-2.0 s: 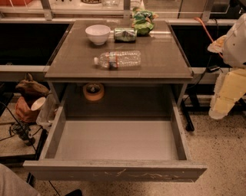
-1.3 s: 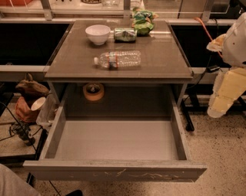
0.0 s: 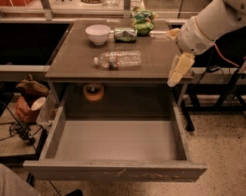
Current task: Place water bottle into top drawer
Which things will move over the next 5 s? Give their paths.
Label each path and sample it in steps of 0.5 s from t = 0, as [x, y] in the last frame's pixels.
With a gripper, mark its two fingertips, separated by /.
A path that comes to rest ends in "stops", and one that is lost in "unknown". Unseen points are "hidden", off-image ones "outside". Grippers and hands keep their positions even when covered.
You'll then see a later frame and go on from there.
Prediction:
clear plastic water bottle: [118, 60] [118, 60] [118, 60] [118, 60] [118, 60] [118, 60] [118, 60] [117, 58] [119, 56] [125, 47] [138, 26]
robot gripper: [164, 36]/[171, 85] [153, 34]/[163, 78] [143, 30]/[153, 72] [131, 29]/[142, 69] [122, 31]/[134, 69] [119, 35]/[130, 69] [118, 40]/[127, 69] [117, 48]/[122, 62] [119, 48]/[124, 59] [126, 38]/[131, 51] [143, 16]/[146, 32]

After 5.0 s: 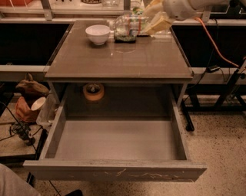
clear plastic water bottle: [138, 26] [140, 42] [141, 63] [142, 80] [140, 95] [136, 109] [130, 114] [115, 118] [109, 120] [107, 122] [106, 123]
robot gripper: [143, 16]/[146, 32] [143, 31]/[145, 49] [143, 53]/[145, 70] [145, 70]/[146, 87] [143, 86]/[144, 102] [139, 100]/[140, 116] [133, 106]/[134, 121] [119, 111]/[120, 125] [114, 112]/[114, 126] [111, 114]/[111, 127] [110, 115]/[110, 129]

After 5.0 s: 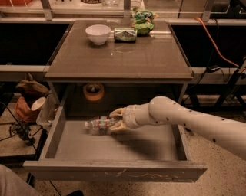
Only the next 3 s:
robot gripper: [110, 115]/[110, 129] [110, 115]/[110, 129] [110, 113]/[110, 126] [114, 102]/[113, 140] [130, 94]/[128, 141] [152, 86]/[148, 135] [174, 79]/[168, 130]

